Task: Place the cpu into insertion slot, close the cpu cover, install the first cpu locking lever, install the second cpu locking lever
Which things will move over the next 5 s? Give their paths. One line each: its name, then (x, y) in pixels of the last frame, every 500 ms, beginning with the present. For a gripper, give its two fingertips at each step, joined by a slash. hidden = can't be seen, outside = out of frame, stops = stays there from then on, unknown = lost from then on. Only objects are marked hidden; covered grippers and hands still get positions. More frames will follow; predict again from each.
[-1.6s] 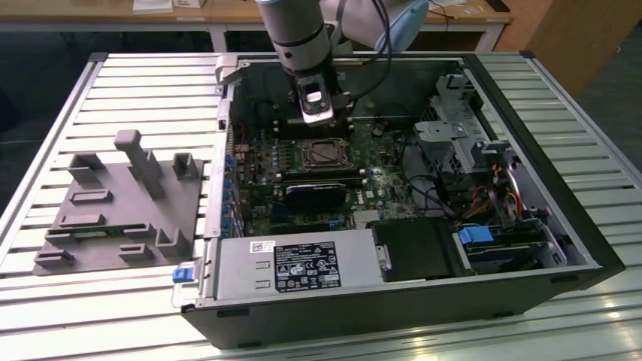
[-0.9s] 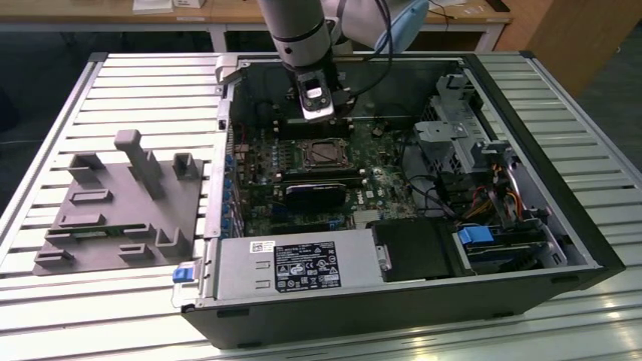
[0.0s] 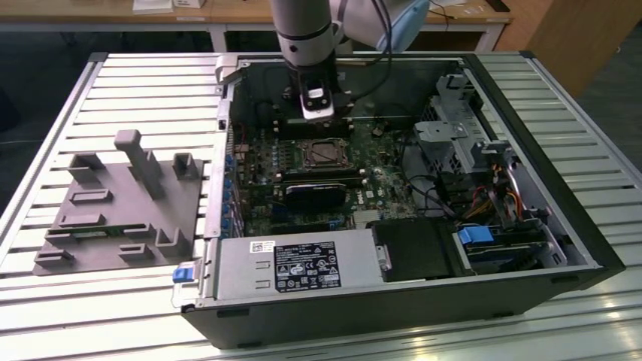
gripper: (325, 135)/(325, 135) (321, 137)/(321, 137) (319, 139)/(318, 139) (319, 142)/(319, 142) (320, 147)/(319, 147) (320, 150)/(320, 150) (321, 152)/(320, 152) (323, 152)/(323, 152) stops

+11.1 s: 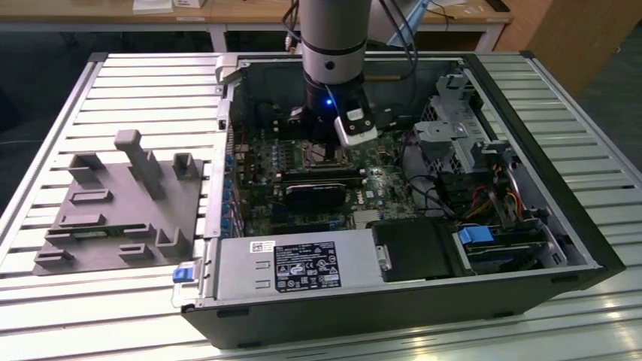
gripper: (331, 160)/(331, 160) (330, 161)/(330, 161) (328, 163)/(327, 163) (324, 164)/(324, 164) (322, 166)/(322, 166) (320, 167)/(320, 167) (319, 166)/(319, 166) (317, 167)/(317, 167) (315, 168)/(315, 167) (312, 168)/(312, 168) (309, 167)/(309, 167)

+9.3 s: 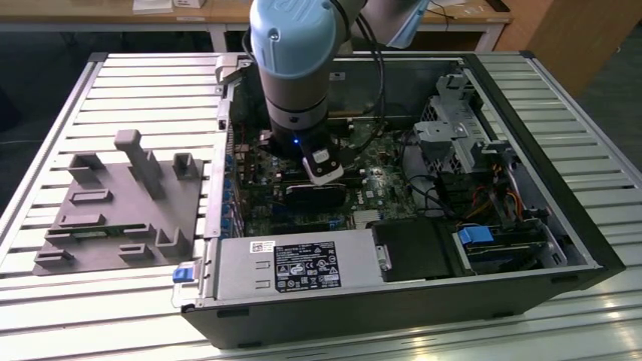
gripper: (304, 167)/(303, 167) (304, 167)/(303, 167) (304, 167)/(303, 167) (304, 168)/(303, 168) (304, 169)/(303, 169) (303, 170)/(303, 170) (303, 169)/(303, 169) (304, 166)/(303, 166) (304, 161)/(303, 161) (305, 159)/(305, 159) (314, 158)/(314, 158)

